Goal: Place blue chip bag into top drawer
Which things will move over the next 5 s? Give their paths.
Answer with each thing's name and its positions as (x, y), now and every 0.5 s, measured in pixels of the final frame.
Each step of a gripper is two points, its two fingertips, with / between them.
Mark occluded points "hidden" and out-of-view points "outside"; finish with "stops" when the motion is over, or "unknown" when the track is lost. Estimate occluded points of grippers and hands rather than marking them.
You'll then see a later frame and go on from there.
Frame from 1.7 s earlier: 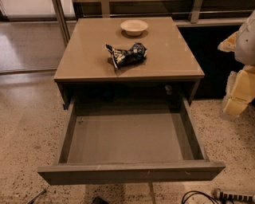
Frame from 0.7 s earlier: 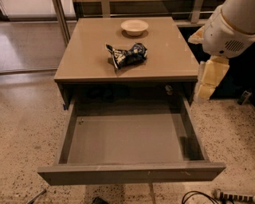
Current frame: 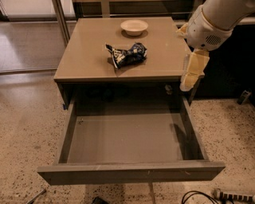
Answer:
robot gripper with yellow fingers: (184, 89)/(177, 34) (174, 85)/(165, 34) (164, 75)/(152, 28) (155, 65)/(143, 22) (150, 61)/(141, 17) (142, 65)/(132, 25) (135, 70)/(124, 33) (129, 73)/(118, 42) (124, 71)/(117, 50) (124, 68)/(119, 52) (125, 65)/(120, 54)

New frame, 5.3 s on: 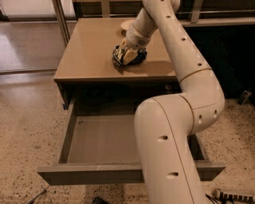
blue chip bag: (129, 56) (123, 53) (118, 51) (121, 52) (126, 58) (128, 67) (129, 70) (128, 76) (133, 88) (134, 100) (135, 112)
robot gripper with yellow fingers: (125, 63)/(122, 55) (122, 58)/(117, 49) (118, 53)/(112, 42) (123, 53)/(115, 42) (129, 59)/(120, 48) (129, 68)/(121, 57) (129, 71)/(121, 61) (129, 77)/(120, 66) (134, 89)/(124, 77) (135, 102)/(125, 91) (136, 114)/(127, 104)

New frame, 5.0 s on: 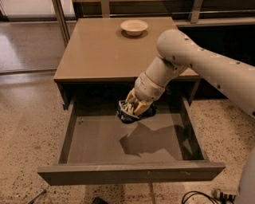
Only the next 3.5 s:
blue chip bag: (135, 112) (129, 112) (130, 116) (131, 122) (130, 138) stops
robot gripper with yellow fingers: (136, 114)/(127, 104) (131, 114)/(123, 104) (131, 118)/(123, 108) (130, 125)/(123, 116) (126, 141)/(119, 131) stops

